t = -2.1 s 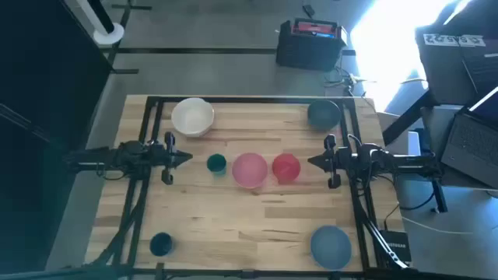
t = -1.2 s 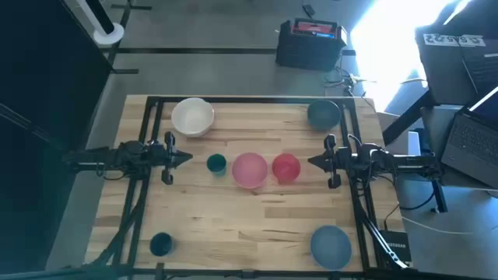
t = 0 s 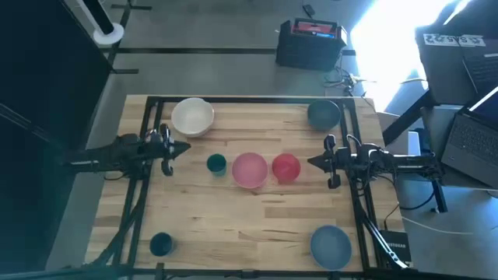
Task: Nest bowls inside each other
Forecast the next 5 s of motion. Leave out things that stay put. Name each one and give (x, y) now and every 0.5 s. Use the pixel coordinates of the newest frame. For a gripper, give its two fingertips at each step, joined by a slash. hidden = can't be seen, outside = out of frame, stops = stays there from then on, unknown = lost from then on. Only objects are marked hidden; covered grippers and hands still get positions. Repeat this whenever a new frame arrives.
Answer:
pink bowl: (250, 170) (250, 170) (250, 170) (250, 171) (245, 164) (221, 123) (192, 108) (192, 115) stops
robot's left gripper: (191, 145)/(191, 146) (232, 131)/(233, 139) (249, 146)/(250, 155) (247, 153)/(248, 160) (253, 151)/(253, 151) (210, 105)/(210, 105) (181, 99)/(181, 99) (183, 107)/(184, 107) (181, 107)/(185, 111) (188, 99)/(193, 104) (212, 97)/(215, 104)

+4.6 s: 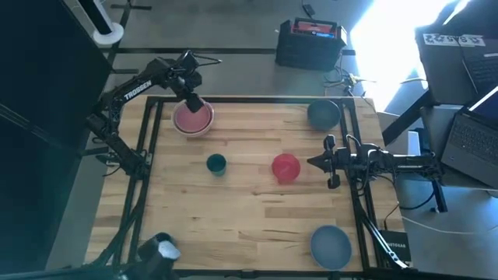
pink bowl: (193, 117) (193, 117) (193, 117) (193, 117) (193, 117) (195, 115) (218, 122) (245, 131) (252, 147) (255, 158) (254, 159)
white bowl: (193, 117) (193, 117) (193, 117) (193, 117) (193, 117) (195, 115) (218, 122) (245, 132) (252, 148) (255, 158) (254, 159)
robot's left gripper: (193, 98)/(197, 103) (216, 99)/(219, 106) (199, 113)/(203, 119) (203, 124)/(207, 129) (203, 128)/(206, 133) (205, 131)/(205, 132) (222, 137)/(222, 138) (249, 149)/(249, 150) (253, 167)/(253, 167) (254, 178)/(254, 179) (255, 176)/(254, 181)
robot's right gripper: (307, 161)/(307, 161) (308, 157)/(308, 157) (310, 150)/(310, 150) stops

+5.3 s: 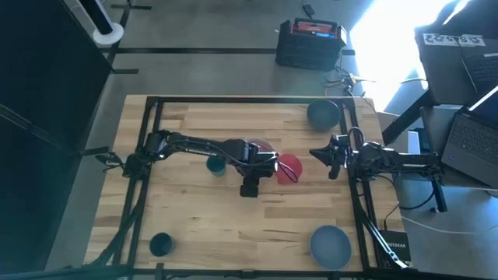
dark teal bowl: (324, 115) (324, 115) (324, 115) (324, 115) (313, 116) (291, 123) (272, 140) (254, 157) stops
robot's left gripper: (256, 174)/(255, 179) (255, 138)/(255, 145) (221, 99)/(223, 105) (200, 87)/(202, 94) (199, 87)/(201, 94) (198, 87)/(200, 93) (198, 87)/(200, 93) (194, 85)/(197, 92) stops
robot's right gripper: (310, 152)/(310, 152) (307, 131)/(310, 127) (313, 121)/(320, 114) (309, 132)/(316, 125) (312, 130)/(312, 130) (268, 145)/(268, 145) (256, 171)/(256, 171) (254, 178)/(254, 176) (284, 188)/(283, 177) (331, 234)/(331, 223) (330, 233)/(330, 224)

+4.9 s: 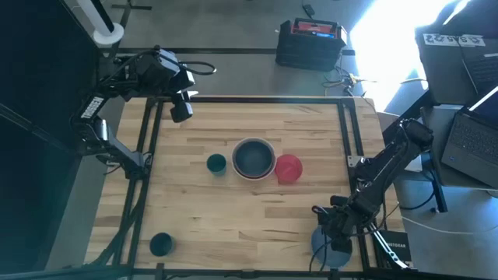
blue bowl: (331, 246) (334, 238) (334, 234) (333, 232) (284, 188) (253, 158) stops
robot's right gripper: (331, 235)/(331, 225) (331, 230)/(331, 220) (329, 218)/(330, 208) (330, 218)/(330, 213) (284, 190)/(284, 190) (255, 141)/(255, 141) (256, 145)/(256, 144) (259, 146)/(262, 138) (292, 149)/(295, 139) (295, 155)/(300, 147) (293, 161)/(298, 153)

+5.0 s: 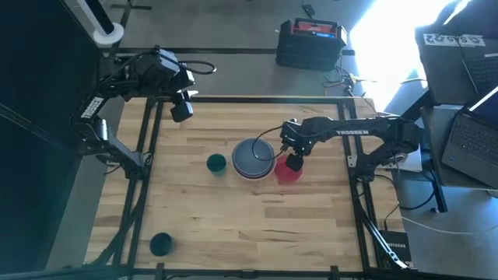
small red bowl: (288, 168) (294, 167) (291, 160) (259, 153) (252, 156) stops
robot's left gripper: (193, 84)/(195, 91) (193, 84)/(195, 91) (193, 84)/(195, 91) (192, 84)/(195, 91) (192, 84)/(195, 91) (193, 85)/(195, 91) (202, 119)/(202, 125) (213, 142)/(212, 147) (215, 151)/(215, 156) (216, 156)/(216, 160) (216, 150)/(216, 150)
robot's right gripper: (293, 161)/(298, 153) (295, 163)/(298, 159) (290, 151)/(291, 151) (255, 139)/(255, 139) (256, 145)/(256, 142) (269, 151)/(272, 140) (288, 165)/(290, 152) (300, 180)/(305, 168) stops

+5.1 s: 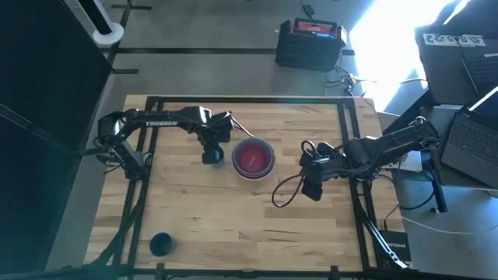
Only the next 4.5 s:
dark blue cup: (162, 244) (162, 244) (162, 244) (162, 244) (162, 244) (162, 244) (174, 232) (203, 179) (209, 166) (215, 153)
robot's left gripper: (216, 148)/(216, 148) (218, 146)/(218, 149) (189, 174)/(188, 179) (161, 218)/(159, 223) (160, 228)/(159, 233) (163, 231)/(161, 236) (171, 234)/(170, 234) (206, 159)/(206, 159) (212, 144)/(212, 144) (211, 142)/(211, 142)

